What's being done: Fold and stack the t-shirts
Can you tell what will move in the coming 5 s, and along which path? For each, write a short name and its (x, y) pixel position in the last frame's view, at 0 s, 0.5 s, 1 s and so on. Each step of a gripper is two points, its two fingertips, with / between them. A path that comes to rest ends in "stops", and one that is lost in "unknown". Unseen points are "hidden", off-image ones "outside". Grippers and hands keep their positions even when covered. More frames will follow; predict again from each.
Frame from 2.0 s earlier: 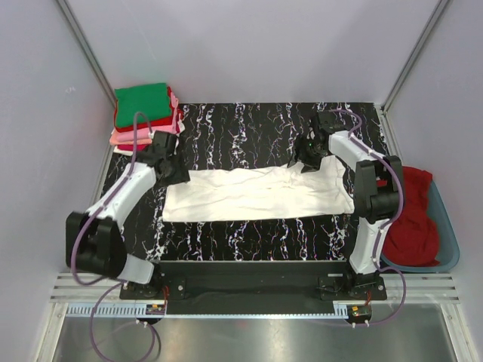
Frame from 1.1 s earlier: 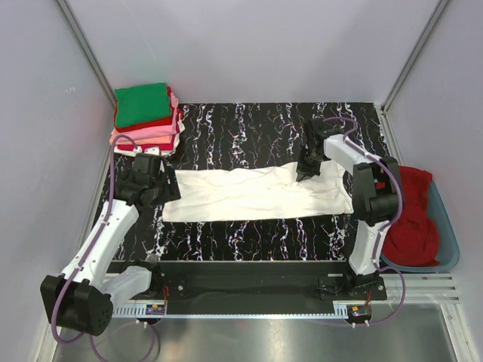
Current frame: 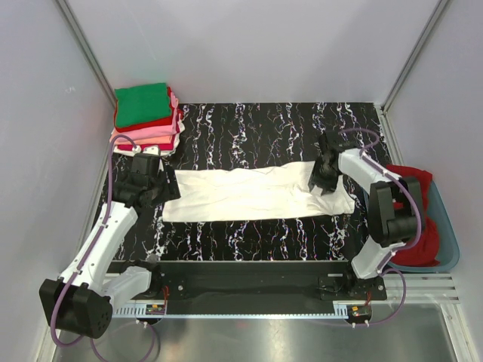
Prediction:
white t-shirt: (260, 194) (260, 194) (260, 188) (248, 180) stops
robot's left gripper: (158, 196)/(177, 192) (174, 196)/(192, 193) (185, 201)/(202, 199) (260, 255)/(277, 254) (241, 189)/(259, 186) (172, 189)/(189, 185) (157, 201)/(175, 197) (153, 197)/(172, 192) (150, 197)/(170, 192) (150, 197)/(169, 192) (182, 201)/(200, 199)
robot's right gripper: (312, 190)/(322, 194) (309, 185)/(319, 189) (294, 175)/(305, 179) (260, 122)/(270, 130) (253, 104)/(265, 111) (218, 182)/(235, 184) (208, 218)/(225, 217) (215, 222)/(215, 222) (202, 208)/(202, 208) (224, 250)/(238, 249) (262, 185)/(278, 191)

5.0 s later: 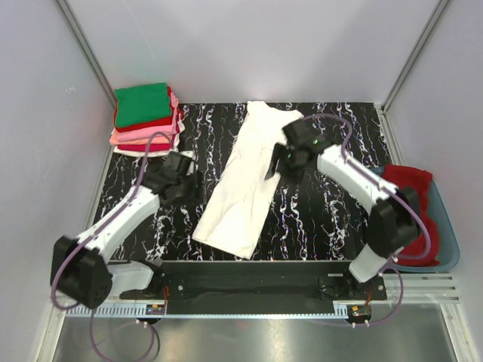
white t-shirt: (250, 181) (251, 181) (256, 183) (256, 183) (256, 183) (256, 183) (255, 183) (256, 183) (257, 179) (256, 169) (255, 165)
robot's left gripper: (186, 201)/(204, 200) (215, 223)/(230, 220) (235, 243)/(250, 239) (216, 227)/(235, 224) (208, 251)/(225, 247) (211, 253)/(227, 248) (216, 255)/(231, 249) (233, 255)/(233, 255) (232, 242)/(232, 242) (227, 199)/(227, 199) (231, 177)/(231, 177)
robot's right gripper: (266, 179)/(282, 185) (279, 146)/(290, 152) (269, 138)/(279, 144) (276, 148)/(293, 155) (288, 248)/(300, 253) (279, 248)/(289, 253) (275, 254)/(275, 254) (282, 250)/(282, 250) (287, 255)/(287, 255) (283, 196)/(283, 196) (283, 180)/(283, 180)

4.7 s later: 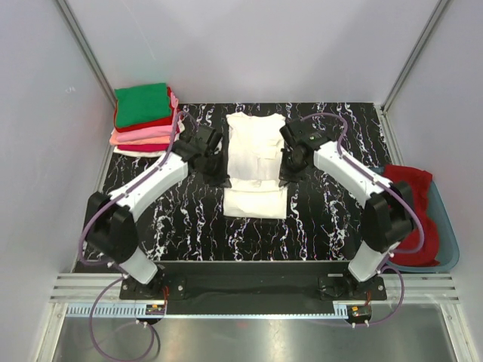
white t-shirt: (256, 166) (255, 164) (256, 163) (256, 163) (256, 163) (256, 163) (256, 163) (256, 169) (261, 192) stops
robot's left gripper: (229, 185)/(229, 185) (230, 177)/(230, 177) (226, 159)/(234, 156) (217, 166)/(227, 162) (216, 209)/(227, 206) (219, 211)/(230, 207) (228, 209)/(232, 207) (232, 212)/(232, 212) (236, 238)/(236, 238) (237, 226)/(237, 226) (233, 196)/(233, 196)
robot's right gripper: (282, 185)/(282, 185) (280, 177)/(280, 177) (273, 152)/(285, 155) (272, 161)/(282, 165) (275, 209)/(294, 215) (278, 208)/(287, 212) (282, 210)/(282, 210) (285, 212)/(285, 212) (297, 227)/(297, 227) (305, 220)/(305, 220) (301, 190)/(301, 190)

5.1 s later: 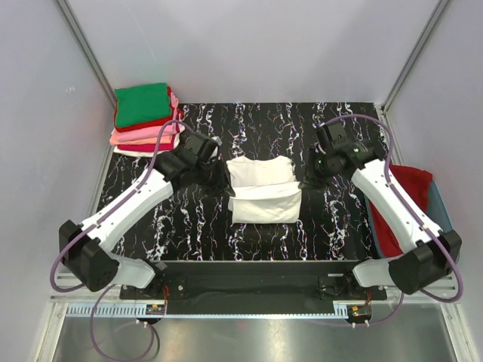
white t-shirt: (263, 191) (264, 187) (264, 178) (264, 173) (264, 173) (265, 172) (254, 165) (223, 146) (191, 127) (164, 107) (153, 92)
robot's left gripper: (233, 194)/(233, 194) (233, 182)/(233, 182) (221, 154)/(232, 147) (212, 164)/(230, 152) (221, 173)/(239, 162) (232, 166)/(239, 161) (238, 158)/(238, 158) (205, 135)/(205, 135) (184, 109)/(184, 109) (160, 86)/(161, 86) (142, 70)/(142, 70)
robot's right gripper: (301, 186)/(301, 186) (295, 166)/(295, 166) (269, 127)/(285, 134) (280, 146)/(298, 154) (287, 177)/(305, 185) (287, 199)/(303, 207) (286, 202)/(300, 208) (285, 202)/(299, 208) (285, 204)/(298, 210) stops

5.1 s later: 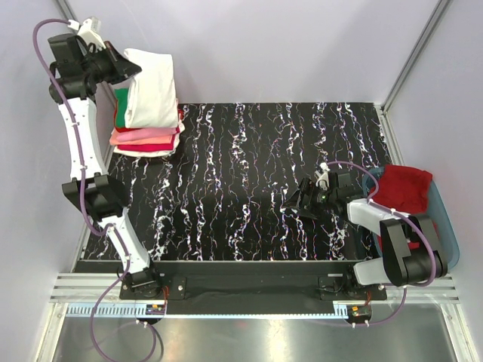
white t-shirt: (150, 89) (145, 83) (144, 87) (142, 102) (137, 103) (136, 108) stops
robot's left gripper: (139, 67)/(139, 67) (130, 57)/(130, 57) (132, 61)/(132, 61) (119, 75)/(119, 75) (107, 87)/(112, 85) (98, 109)/(116, 97) (100, 61)/(127, 53) (139, 82)/(160, 80) (142, 88)/(159, 87) (149, 95)/(154, 95) (152, 90)/(153, 90)

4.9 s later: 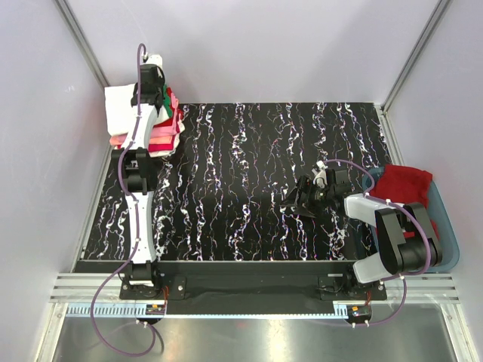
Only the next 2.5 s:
robot's left gripper: (152, 91)/(153, 91) (156, 86)/(161, 86) (156, 79)/(175, 80) (187, 111)/(213, 112) (197, 225)/(222, 231) (160, 210)/(186, 209)
robot's right gripper: (281, 204)/(294, 211) (281, 204)/(294, 211) (281, 204)/(294, 211) (281, 204)/(294, 211) (289, 184)/(304, 190) (303, 186)/(320, 192)

